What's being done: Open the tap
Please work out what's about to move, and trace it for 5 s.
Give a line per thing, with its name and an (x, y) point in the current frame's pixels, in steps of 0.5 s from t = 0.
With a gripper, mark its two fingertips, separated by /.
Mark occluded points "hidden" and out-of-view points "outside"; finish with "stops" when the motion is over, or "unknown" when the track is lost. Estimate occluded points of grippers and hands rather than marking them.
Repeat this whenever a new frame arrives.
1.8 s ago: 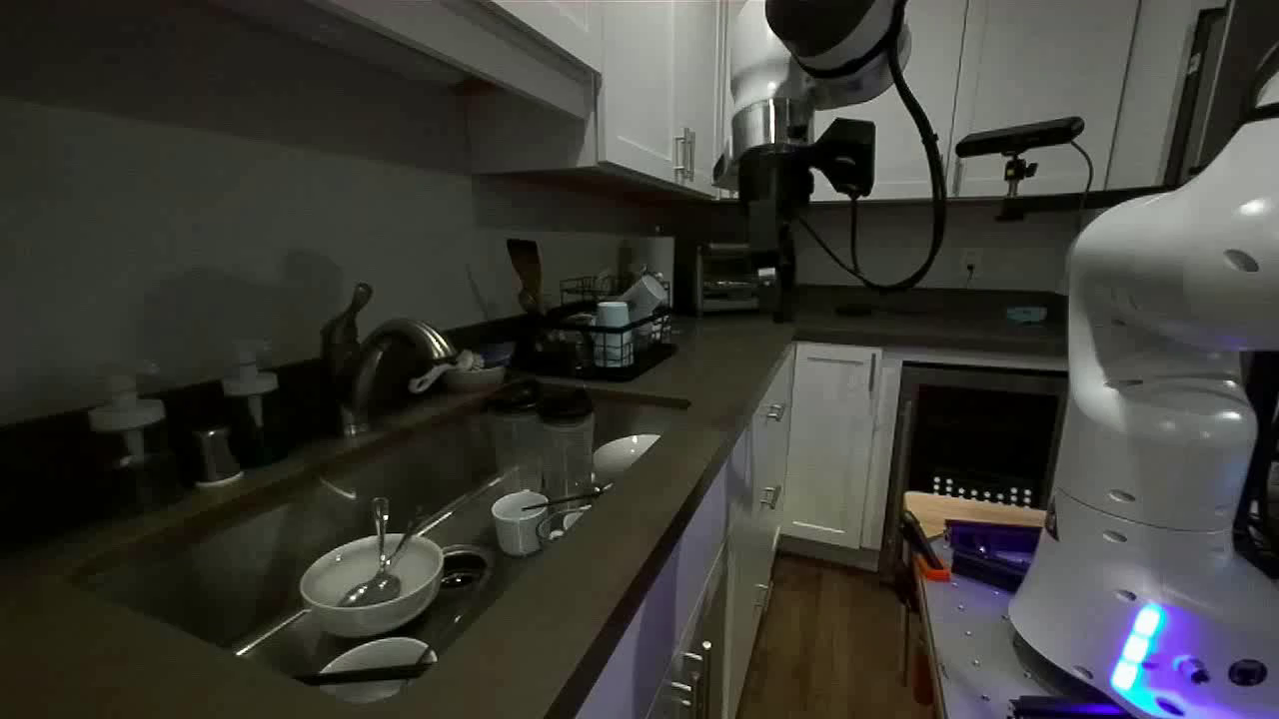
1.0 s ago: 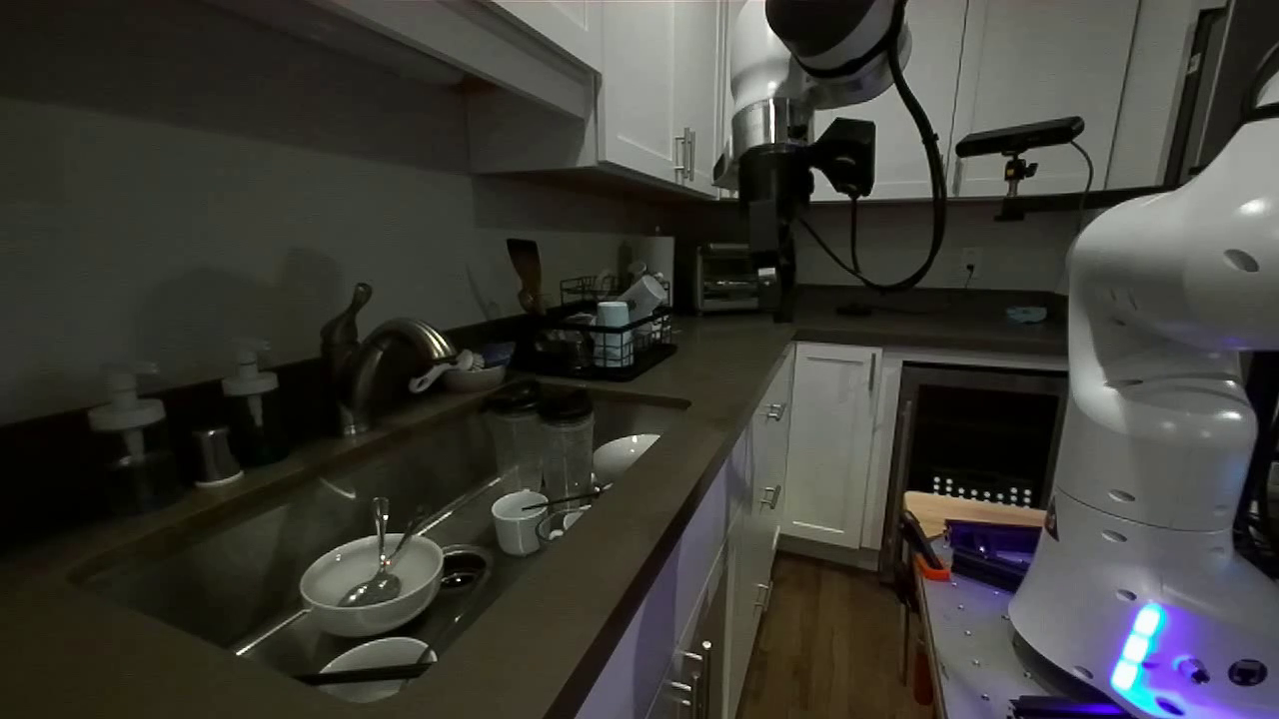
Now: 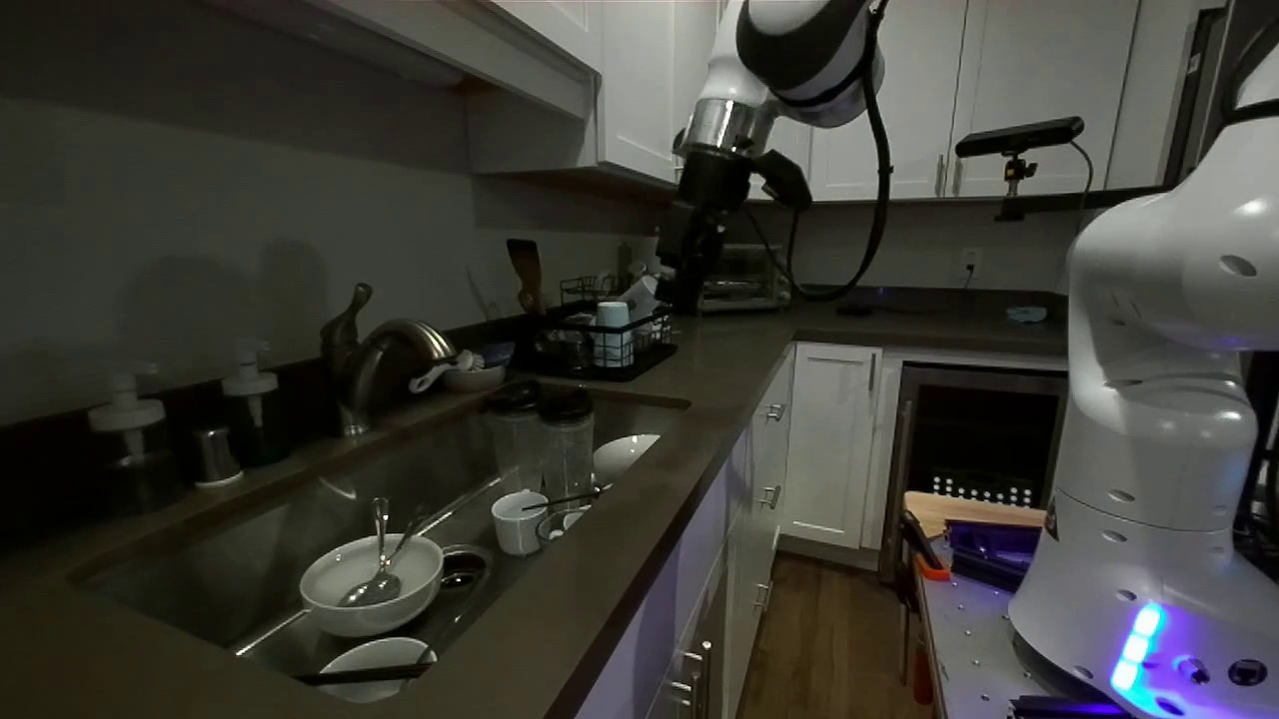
gripper: (687, 305)/(662, 303) (592, 273)/(558, 271) (508, 251)/(466, 252) (437, 275)/(407, 275) (393, 299)/(387, 299) (376, 302)/(373, 302) (368, 269)/(365, 269) (370, 278)/(364, 278) (381, 279)/(372, 279) (399, 286)/(375, 287) (393, 306)/(392, 306)

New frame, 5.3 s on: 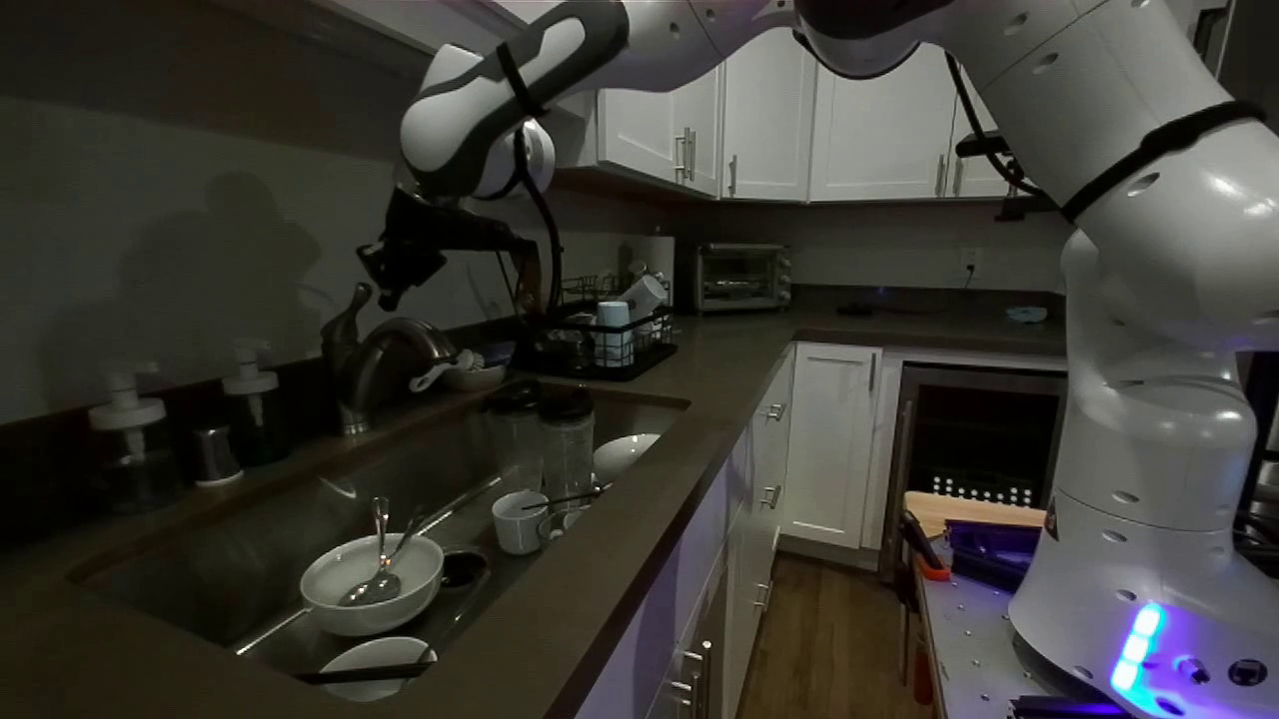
gripper: (388, 308)/(386, 308) (377, 298)/(375, 298) (372, 300)/(369, 300) (363, 303)/(360, 303) (359, 296)/(357, 296) (356, 296)/(353, 296) (350, 292)/(348, 292) (348, 290)/(346, 290) (348, 290)/(346, 290) (350, 291)/(348, 290) (379, 282)/(377, 281)

